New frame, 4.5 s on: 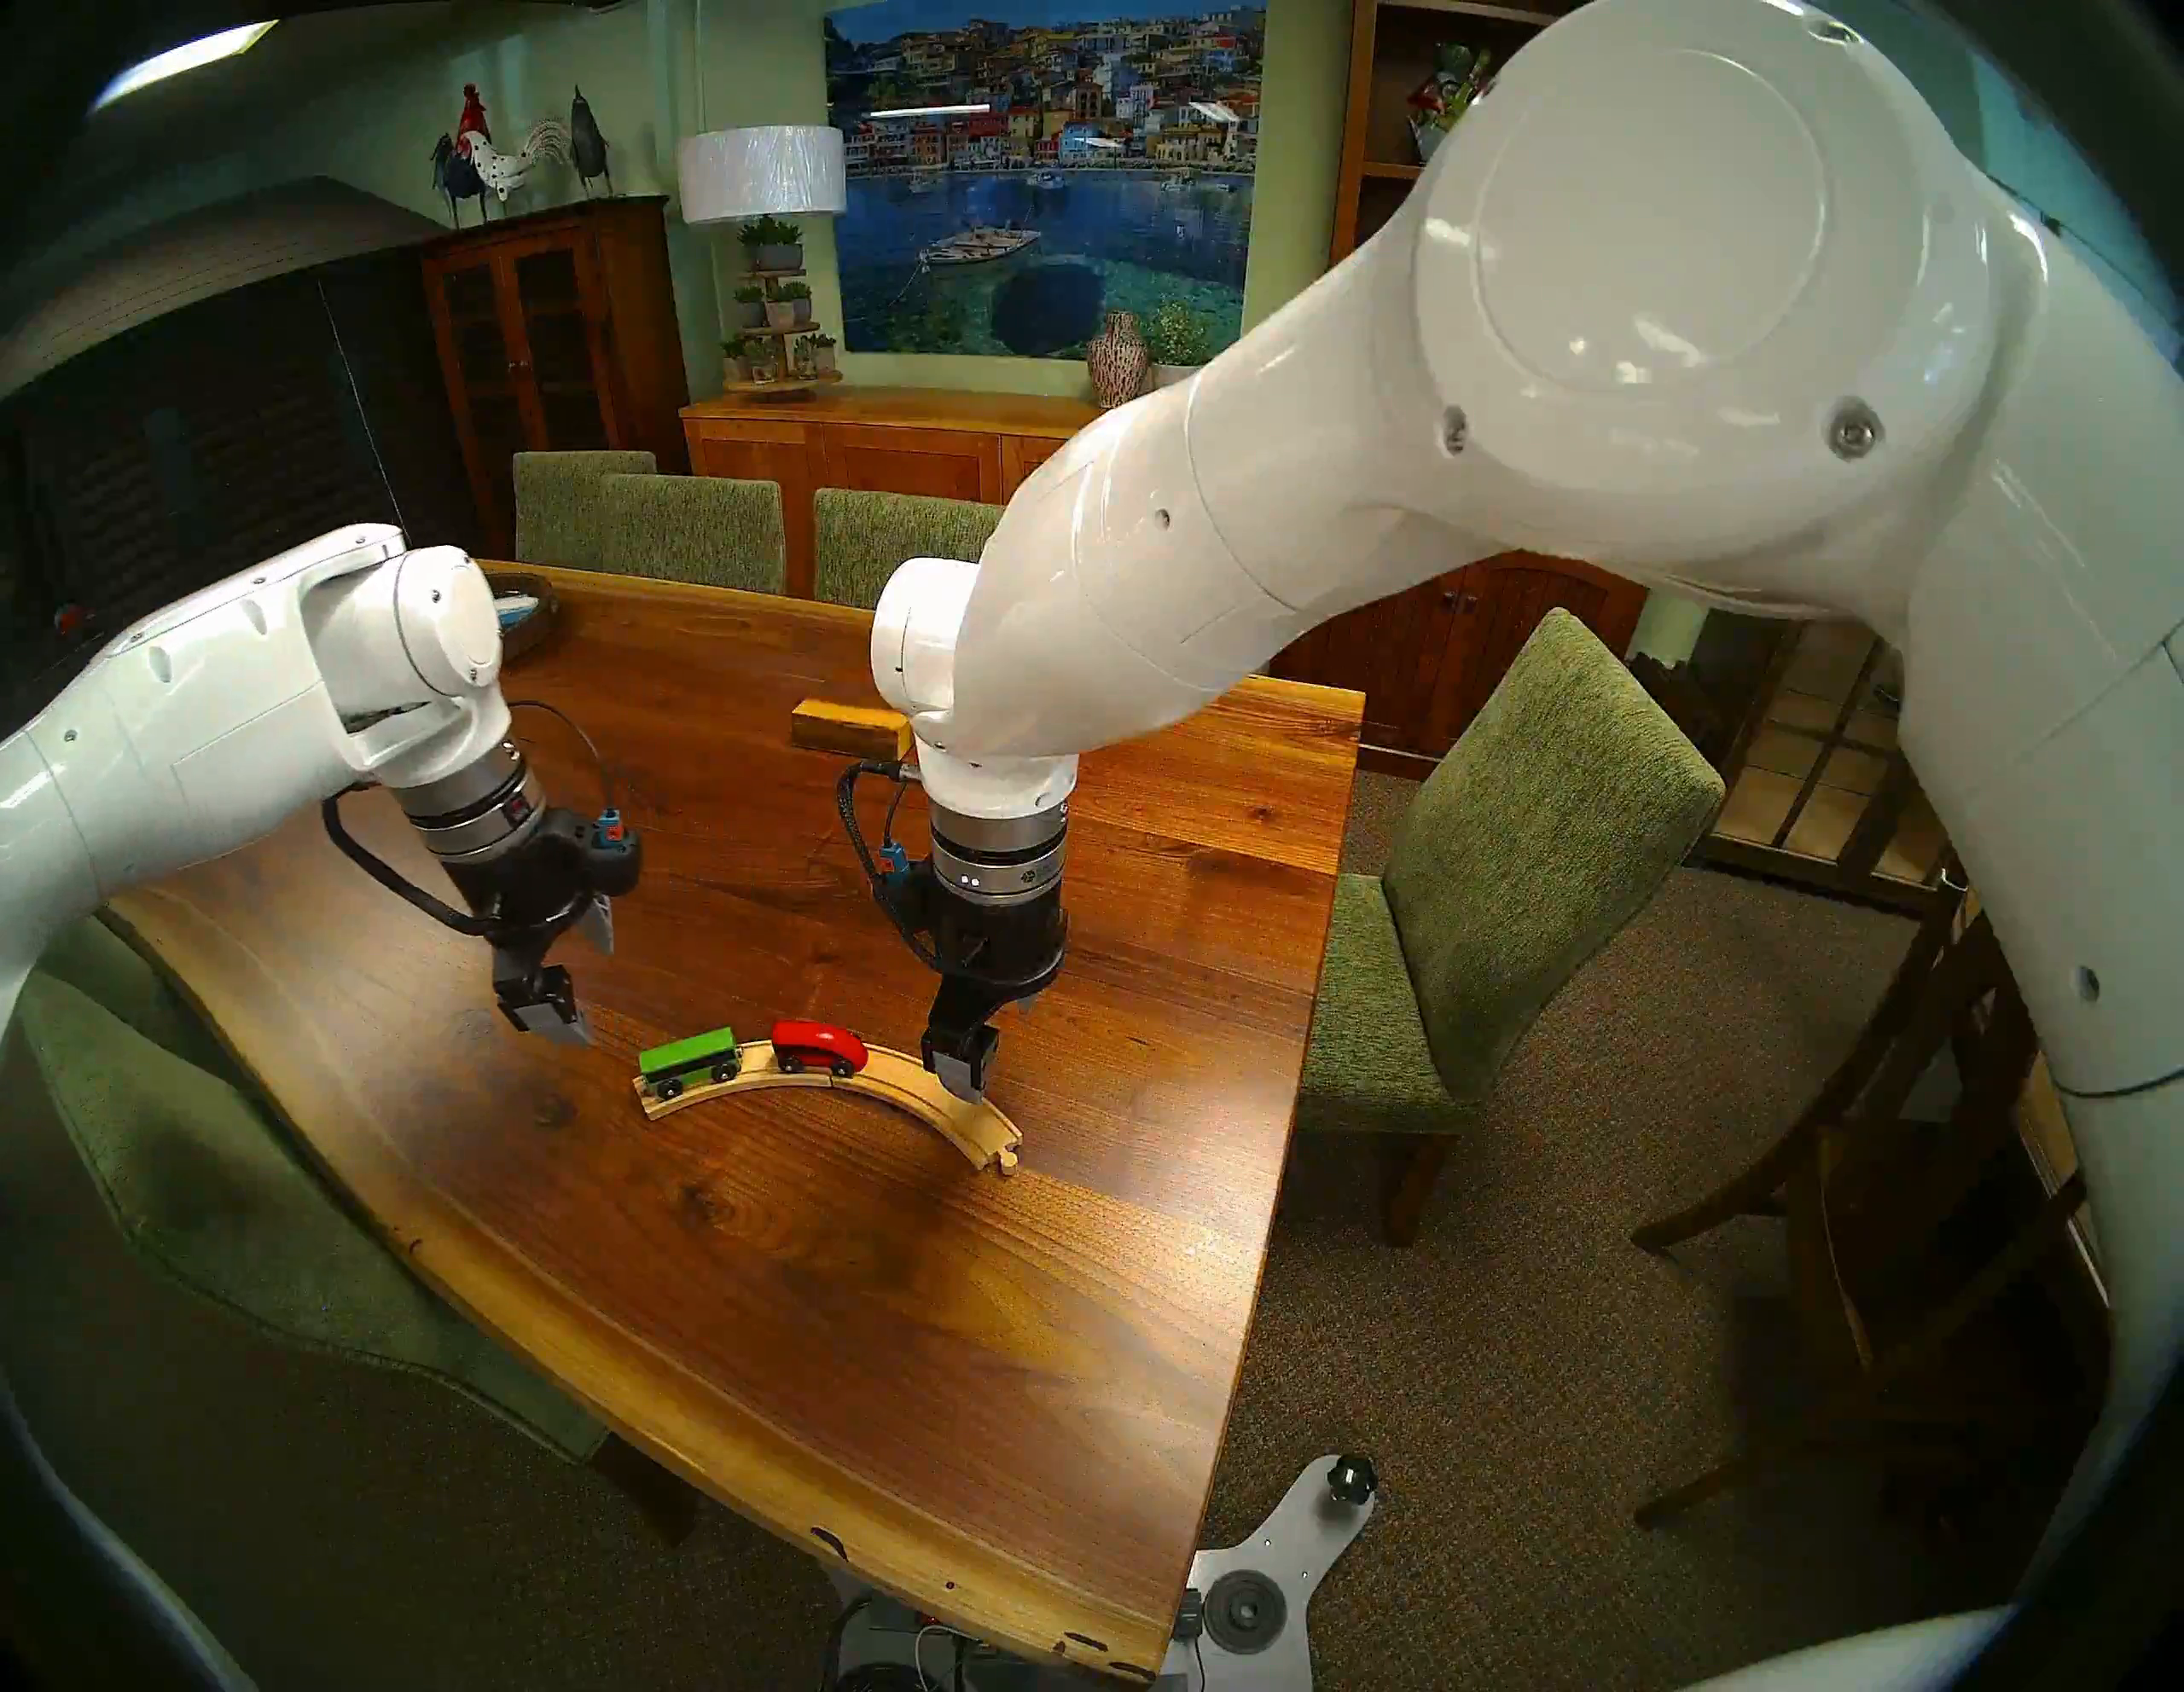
green toy train car: (689, 1061) (689, 1061) (689, 1061) (689, 1061) (706, 1056) (745, 1052) (798, 1047) (819, 1047) (819, 1047) (822, 1048) (839, 1051)
red toy train engine: (819, 1047) (819, 1047) (819, 1047) (819, 1047) (817, 1047) (844, 1054) (891, 1064) (908, 1071) (908, 1071) (911, 1073) (928, 1081)
robot's left gripper: (590, 924)/(570, 1007) (519, 963)/(502, 1050) (531, 1064)/(531, 1068) (581, 1045)/(581, 1048) (627, 1027)/(627, 1030) (669, 1018)/(669, 1021) (728, 1010)/(728, 1013) (759, 1016)/(759, 1020) (728, 993)/(728, 996) (708, 988)/(708, 991) (747, 1007)/(747, 1010)

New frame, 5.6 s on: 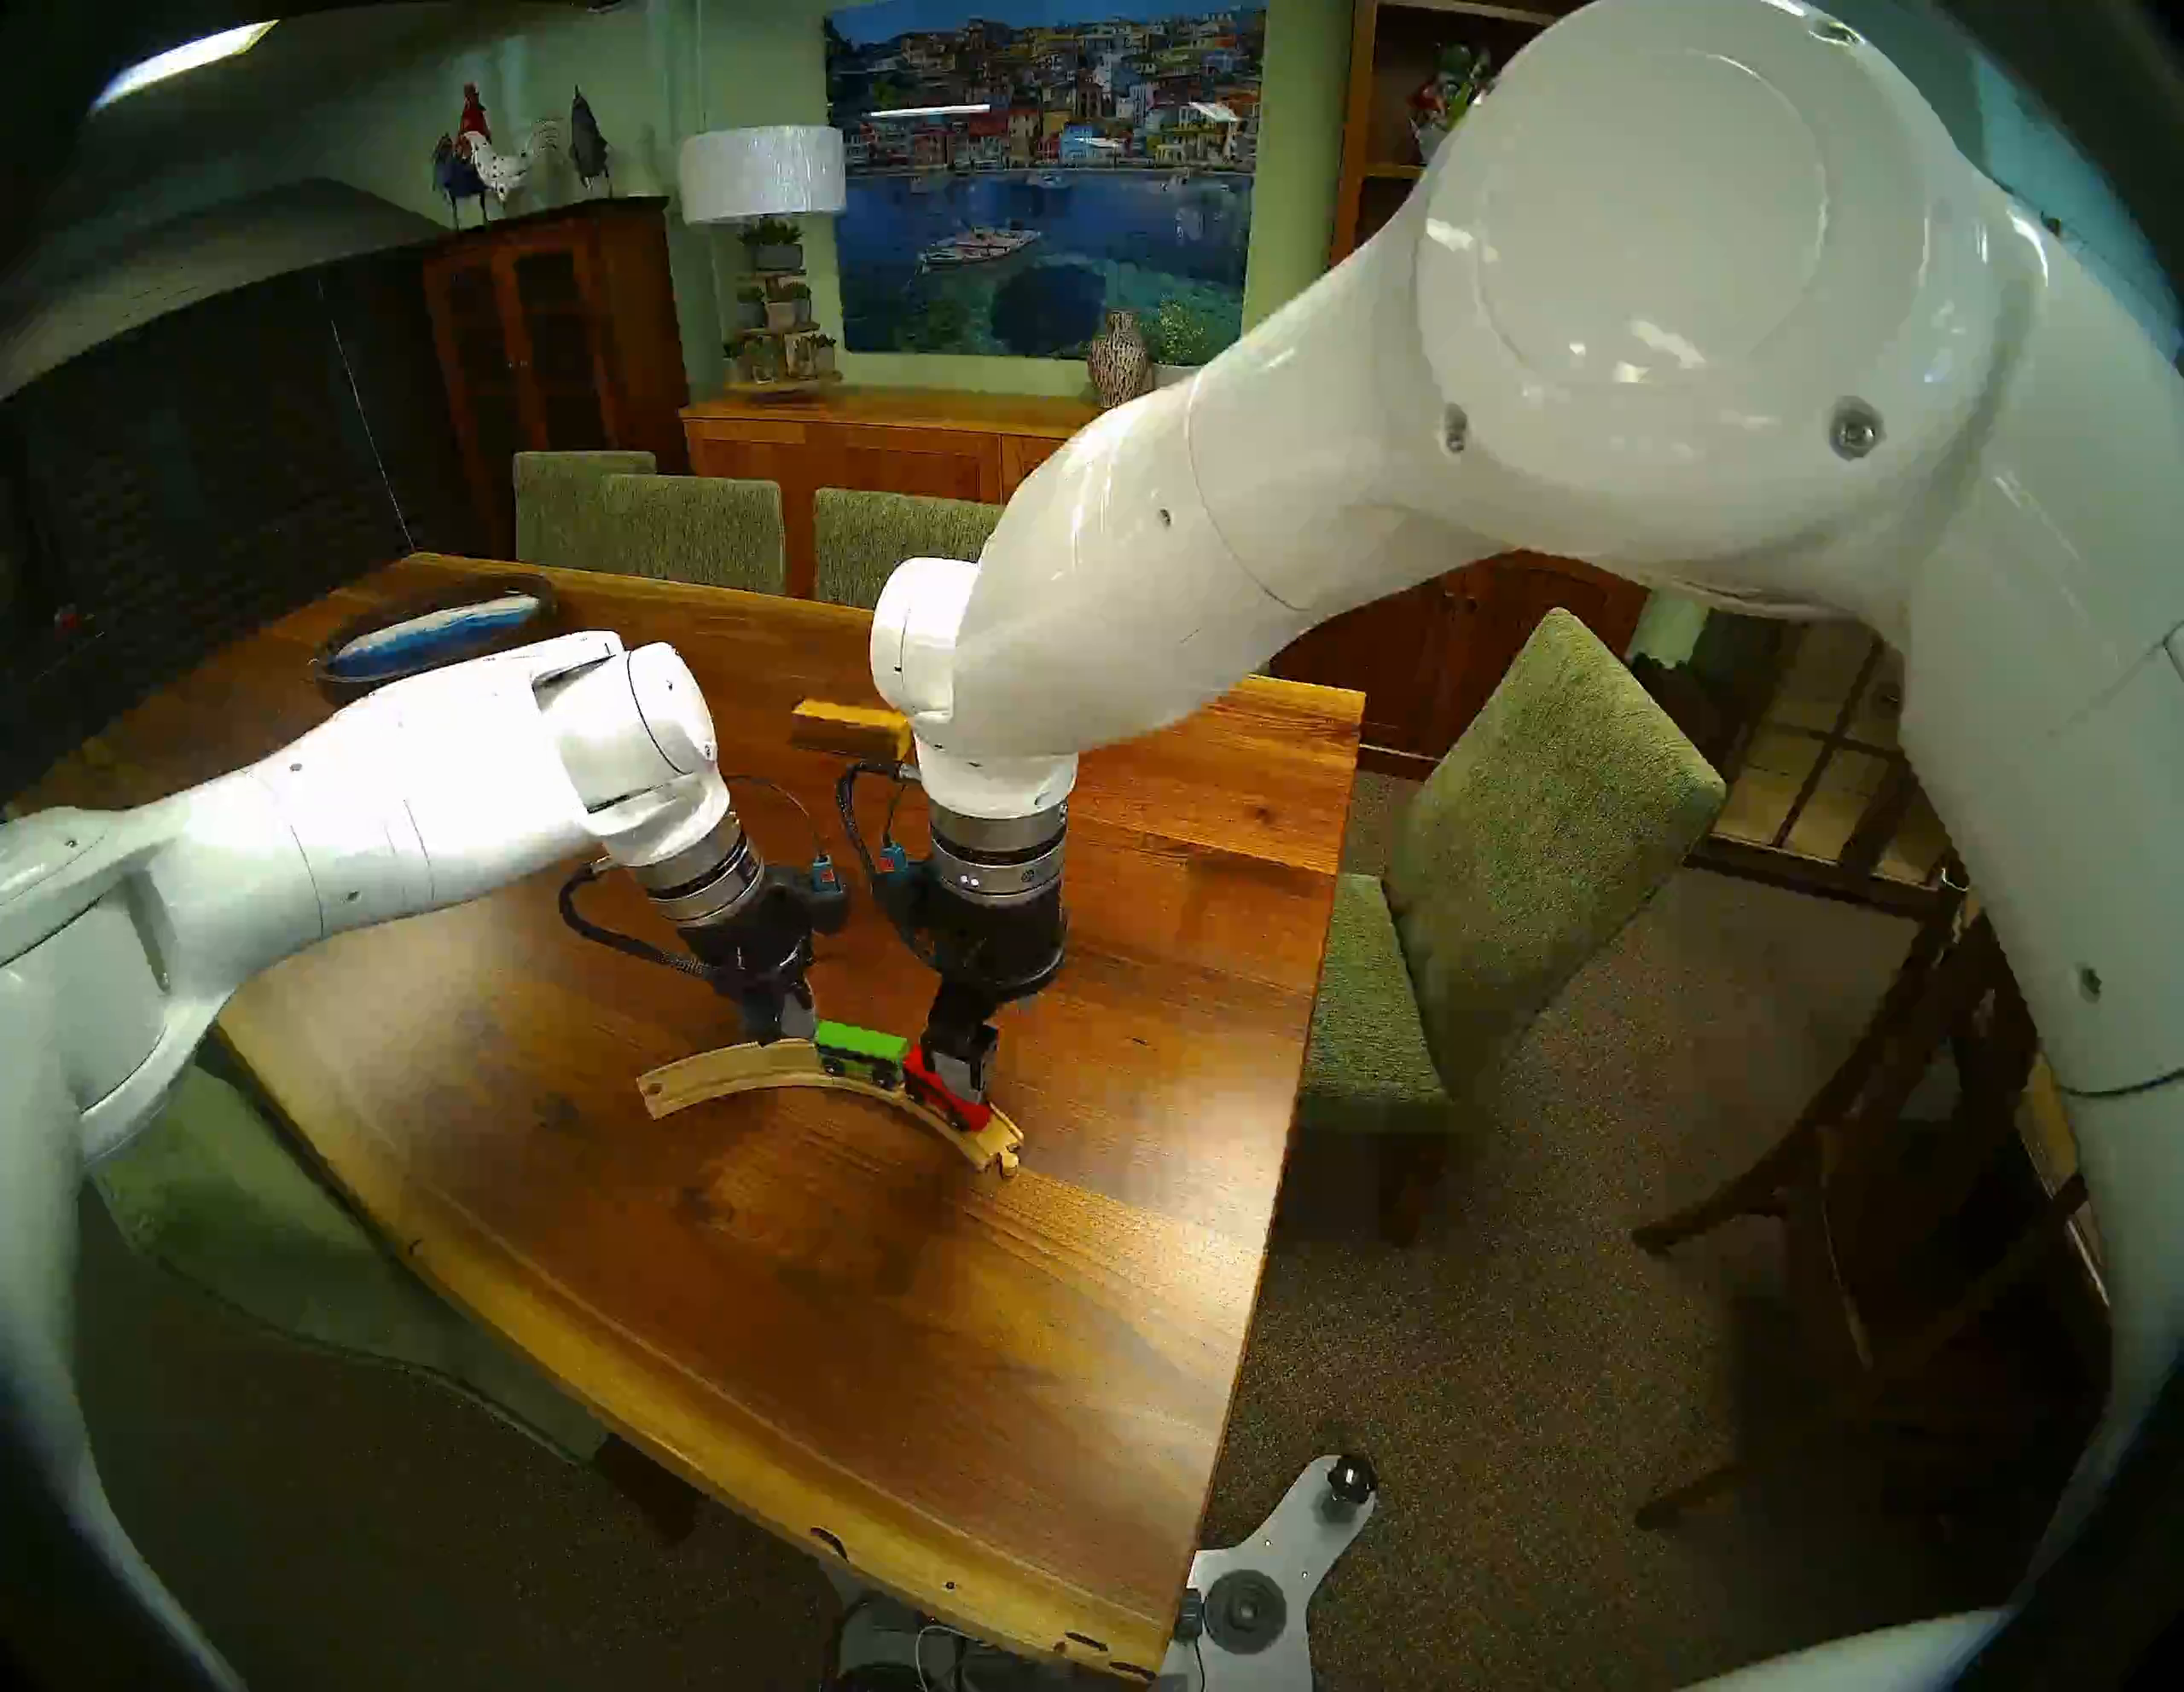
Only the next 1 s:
robot's left gripper: (800, 1006)/(801, 1008) (809, 995)/(810, 997) (695, 931)/(696, 936)

